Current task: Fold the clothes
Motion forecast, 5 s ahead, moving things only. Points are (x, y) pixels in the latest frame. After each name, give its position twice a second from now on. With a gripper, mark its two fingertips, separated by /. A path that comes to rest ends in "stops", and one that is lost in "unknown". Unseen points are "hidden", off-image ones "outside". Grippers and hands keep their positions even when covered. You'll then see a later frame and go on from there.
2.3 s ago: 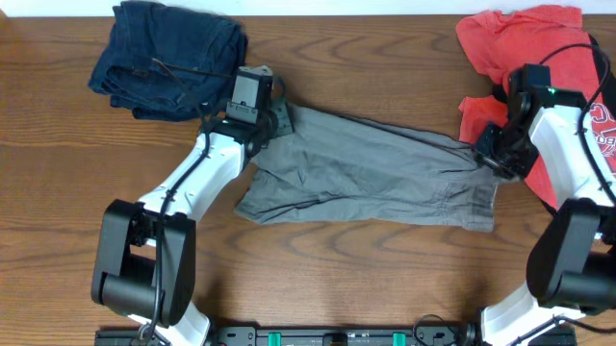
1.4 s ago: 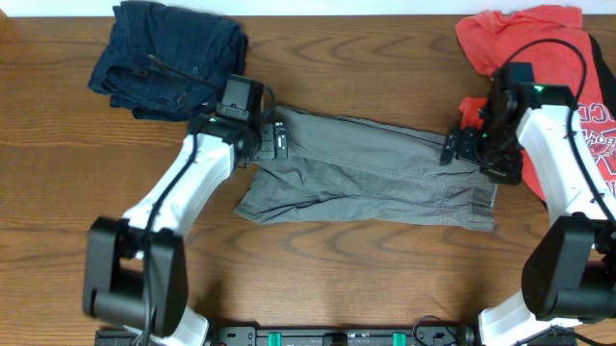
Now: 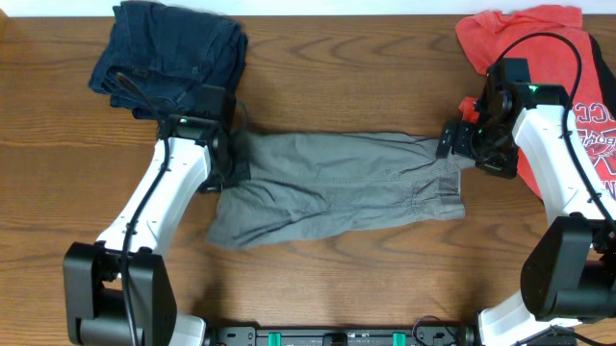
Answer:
gray shorts: (331, 185) (329, 188) (325, 200) (324, 205) (323, 205) (321, 205) (320, 204) (320, 203) stops
robot's left gripper: (230, 180)/(231, 180) (223, 189)/(235, 186) (223, 224)/(224, 224) (214, 237)/(239, 230) (241, 221)/(242, 221) (252, 205)/(253, 205) (257, 215)/(258, 215) (258, 213)/(259, 213) (245, 158)/(246, 158) (223, 153)/(224, 152) (225, 156)/(229, 156)
robot's right gripper: (438, 155)/(483, 170) (438, 155)/(483, 170) (438, 155)/(483, 170) (433, 158)/(479, 172) (428, 179)/(428, 179) (412, 190)/(412, 190) (409, 192)/(409, 192) (408, 191)/(408, 191) (408, 190)/(408, 190) (400, 166)/(400, 166) (392, 156)/(412, 159)

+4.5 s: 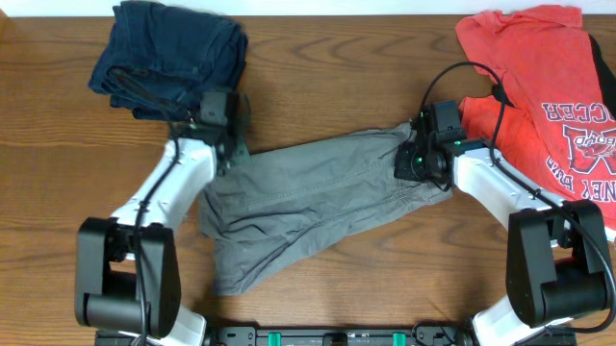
robot's left gripper: (223, 153)/(224, 152) (225, 156)/(229, 156) (227, 164)/(232, 163) (228, 162)/(232, 161) (228, 162)/(232, 161) (228, 164)/(232, 163) (232, 192)/(242, 190) (231, 202)/(243, 199) (237, 202)/(238, 201) (239, 164)/(240, 164) (228, 202)/(246, 198)
robot's right gripper: (400, 166)/(400, 166) (392, 156)/(412, 159) (393, 157)/(402, 157) (380, 166)/(380, 166) (364, 132)/(364, 132) (363, 104)/(363, 104) (358, 104)/(377, 105) (358, 109)/(379, 110) (359, 109)/(381, 110) stops

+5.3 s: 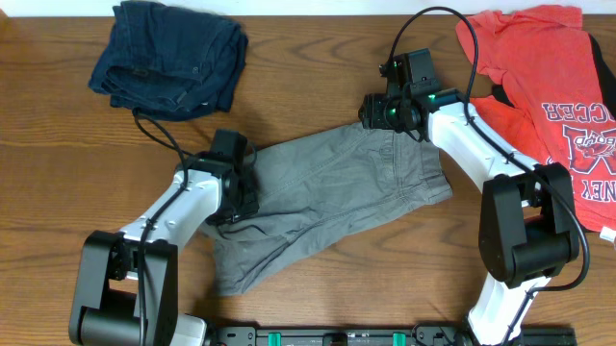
gray shorts: (317, 197) (317, 195) (317, 194) (315, 189) (313, 183) (313, 181) (313, 182) (313, 184) (314, 185) (317, 195) (318, 197)
robot's left gripper: (231, 213)/(248, 208) (241, 203)/(243, 202) (243, 181)/(244, 181) (239, 130)/(240, 130) (191, 151)/(230, 133) (185, 205)/(228, 188) (204, 223)/(226, 214) (217, 225)/(218, 225) (218, 227)/(219, 226) (230, 266)/(250, 257) (222, 240)/(262, 223)
robot's right gripper: (361, 113)/(384, 114) (361, 113)/(385, 114) (361, 107)/(383, 107) (375, 89)/(408, 89) (387, 105)/(421, 108) (386, 113)/(421, 116) (385, 114)/(420, 117) (385, 115)/(420, 117) (385, 114)/(420, 117) (386, 119)/(420, 121) (389, 146)/(390, 146)

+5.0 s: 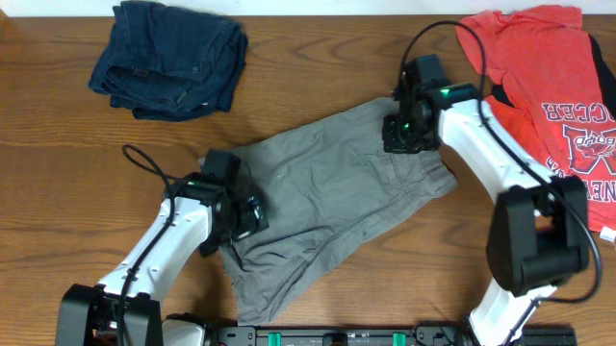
gray shorts: (318, 197) (322, 191) (334, 181) (342, 185) (334, 191) stops
robot's left gripper: (222, 240)/(262, 223) (215, 202)/(255, 187) (186, 182)/(226, 165) (189, 190)/(229, 173) (191, 192)/(231, 177) (192, 193)/(231, 178) (194, 190)/(235, 176) (204, 206)/(244, 193) (213, 225)/(253, 214) (217, 236)/(257, 226) (214, 204)/(254, 196)
robot's right gripper: (389, 146)/(390, 146) (375, 144)/(375, 144) (391, 130)/(391, 130) (417, 152)/(417, 152) (396, 153)/(396, 153) (395, 129)/(432, 135) (429, 136)/(474, 148) (427, 158)/(472, 170) (427, 164)/(469, 176) (425, 161)/(465, 173) (425, 161)/(464, 172)

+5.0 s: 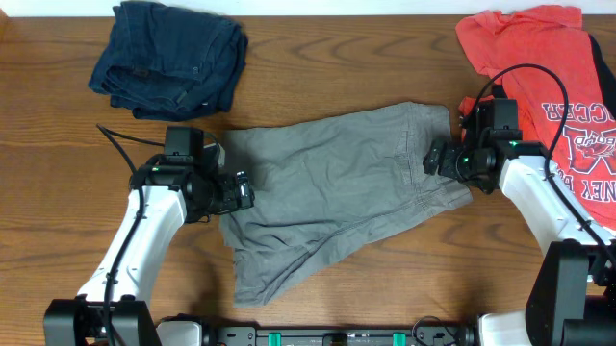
gray shorts: (332, 192) (332, 192) (332, 192) (326, 192) (323, 192) (348, 175) (321, 183) (307, 190) (296, 196) (293, 198) (283, 206)
robot's left gripper: (214, 204)/(254, 196) (236, 211)/(271, 207) (237, 215)/(270, 209) (237, 215)/(270, 209) (237, 215)/(269, 208) (255, 203)/(287, 199) (257, 202)/(288, 197) (257, 203)/(288, 197) (234, 206)/(272, 194) (168, 167)/(209, 146) (139, 171)/(177, 143)
robot's right gripper: (425, 161)/(464, 172) (425, 161)/(464, 172) (425, 164)/(458, 173) (424, 159)/(436, 163) (423, 163)/(423, 163) (447, 127)/(447, 127) (346, 129)/(346, 129) (284, 152)/(284, 152) (283, 154)/(284, 154) (282, 160)/(282, 159) (242, 197)/(279, 176)

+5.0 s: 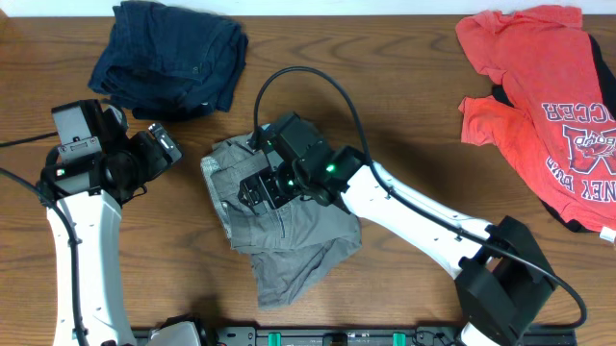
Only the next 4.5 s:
gray shorts: (283, 206) (283, 206) (283, 206) (292, 202) (302, 197) (321, 185) (286, 151) (265, 113) (223, 56) (181, 19)
robot's left gripper: (139, 171)/(177, 143) (169, 196)/(208, 172) (200, 232)/(239, 211) (225, 232)/(262, 212) (255, 206)/(289, 192) (279, 185)/(281, 185) (257, 158)/(258, 157) (240, 79)/(242, 78) (190, 26)/(192, 26) outside
robot's right gripper: (242, 197)/(279, 176) (319, 139)/(361, 133) (358, 126)/(401, 128) (361, 127)/(405, 129) (362, 128)/(406, 130) (367, 131)/(412, 133) (379, 127)/(425, 131) stops

